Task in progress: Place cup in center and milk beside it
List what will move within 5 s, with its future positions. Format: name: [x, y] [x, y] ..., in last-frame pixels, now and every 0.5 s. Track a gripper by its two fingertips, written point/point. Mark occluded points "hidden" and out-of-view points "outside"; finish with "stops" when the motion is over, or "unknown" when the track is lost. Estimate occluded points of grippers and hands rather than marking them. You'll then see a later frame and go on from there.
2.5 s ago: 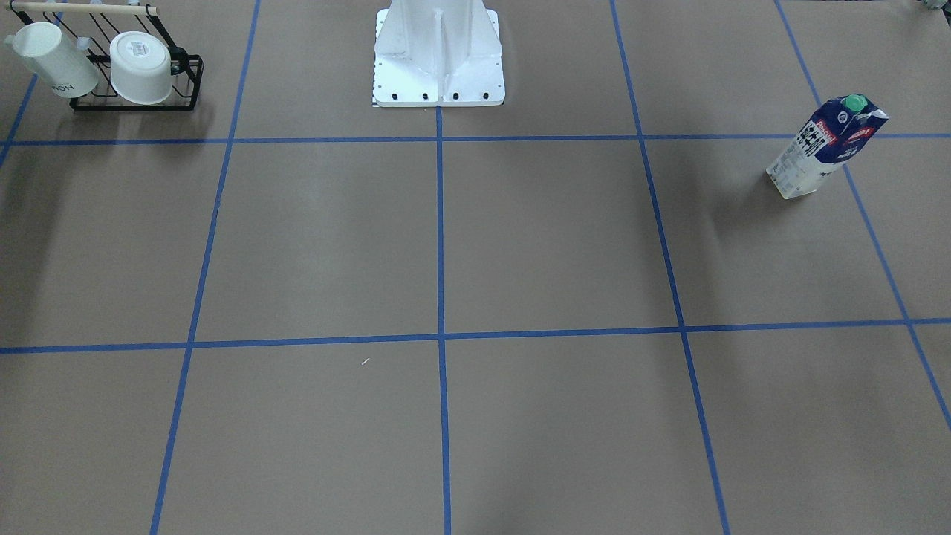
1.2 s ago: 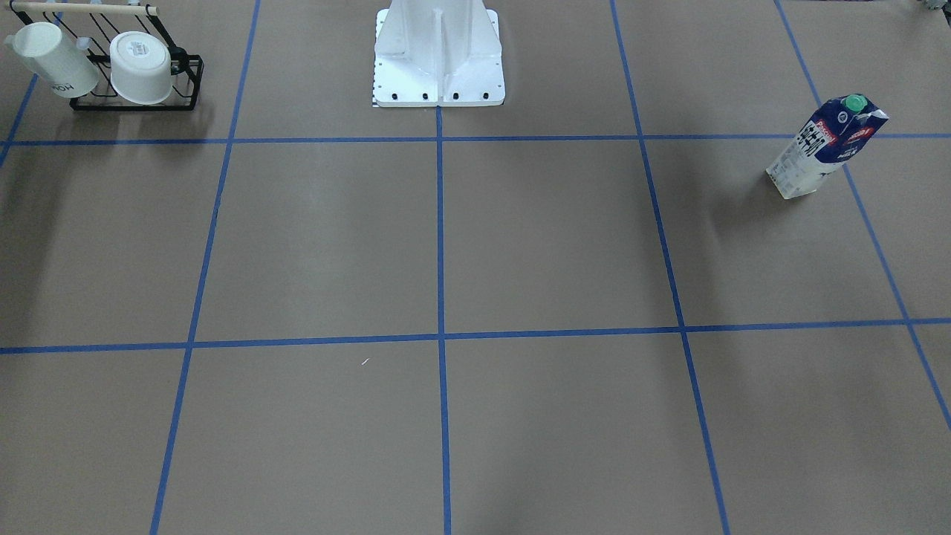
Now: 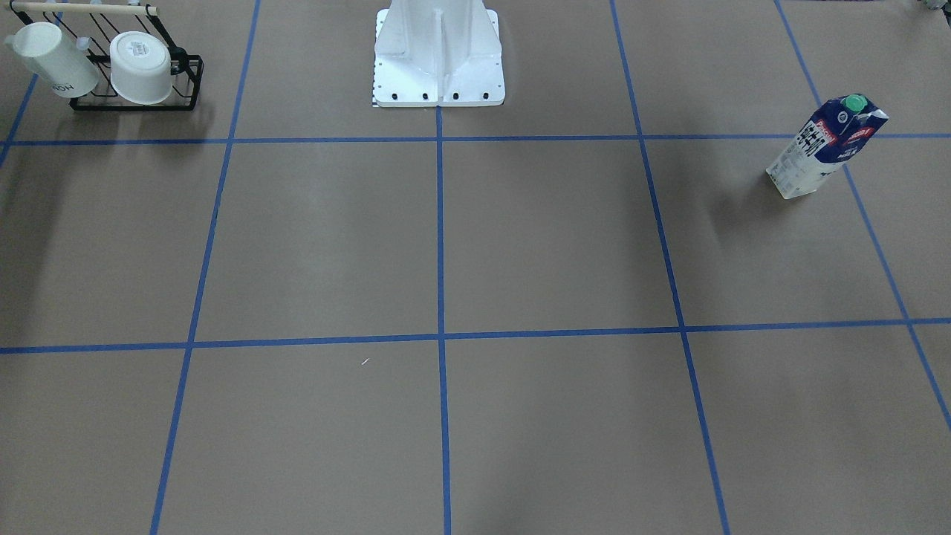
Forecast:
white cup with handle: hidden hidden hidden hidden hidden hidden hidden [13, 400] [123, 376] [257, 347] [391, 319]
robot's right gripper: outside outside outside outside outside outside outside outside [142, 384]/[138, 384] [358, 320]/[355, 320] [393, 309]/[390, 310]

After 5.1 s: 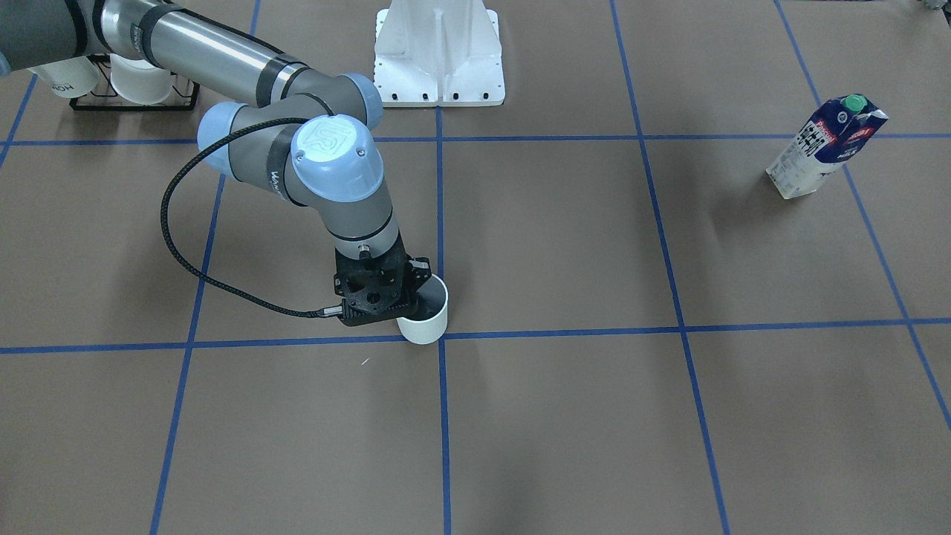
robot's left gripper: outside outside outside [949, 125]/[902, 129] [925, 95]/[883, 102] [899, 101]/[858, 111] [878, 108]/[836, 117] [870, 114]/[828, 124] [862, 120]/[827, 128] [846, 125]/[826, 130] [842, 129]/[821, 131]
robot's right gripper: [394, 309]/[392, 309] [414, 307]/[386, 313] [344, 312]/[280, 318] [227, 314]/[158, 322] [190, 301]/[121, 309] [183, 296]/[115, 304] stops

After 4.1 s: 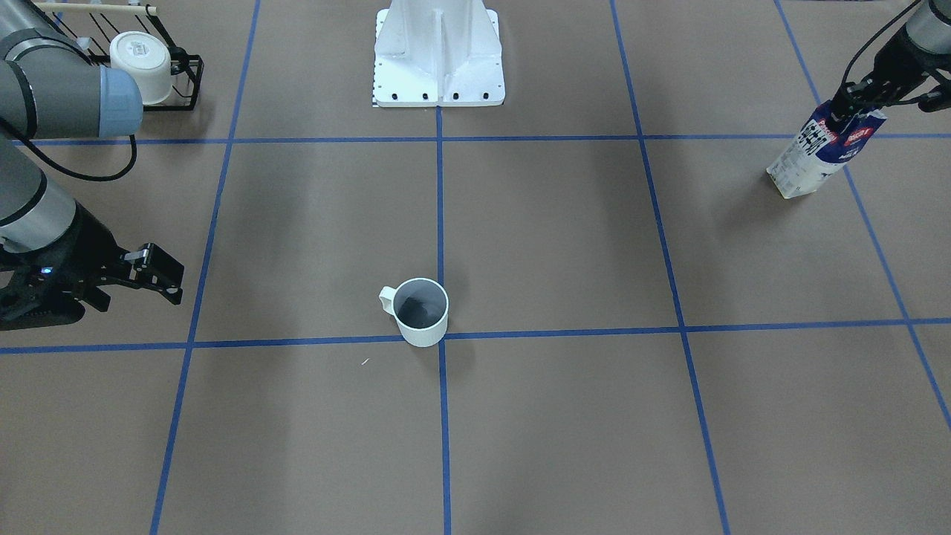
blue and white milk carton: [826, 147] [822, 153] [818, 159] [809, 191] [738, 232] [638, 273] [554, 306] [529, 303] [505, 300] [484, 297] [484, 297]
robot's left gripper: [853, 123]/[826, 129] [845, 126]/[825, 130] [842, 133]/[821, 135] [835, 163]/[812, 166] [805, 215]/[778, 219] [707, 267]/[677, 271] [563, 271]/[532, 276] [501, 271]/[473, 276] [495, 275]/[468, 280] [500, 270]/[464, 275] [521, 236]/[455, 242]

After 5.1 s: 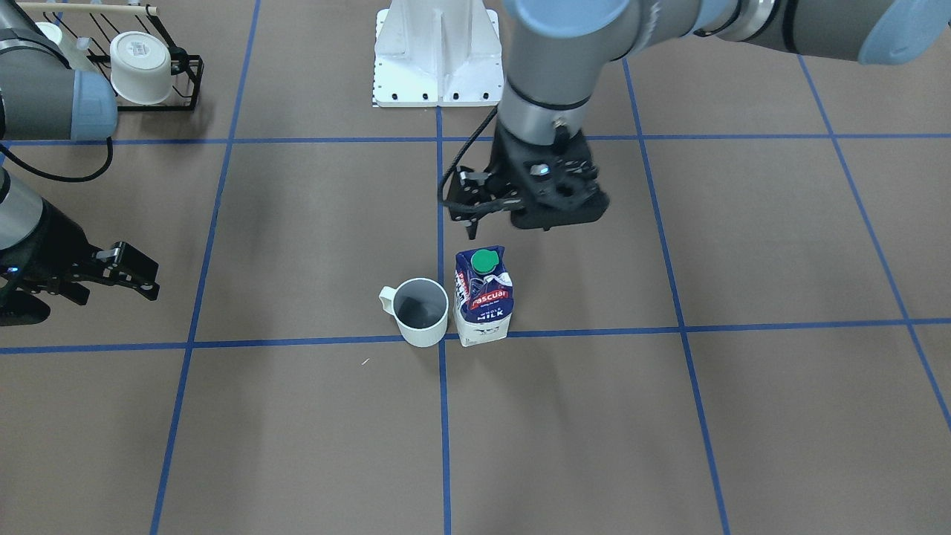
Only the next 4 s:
robot's left gripper: [540, 227]/[472, 234] [719, 214]/[653, 219] [881, 212]/[812, 219] outside/[918, 204] outside outside outside stops
robot's right gripper: [154, 294]/[88, 299] [73, 307]/[7, 305] outside outside outside outside stops

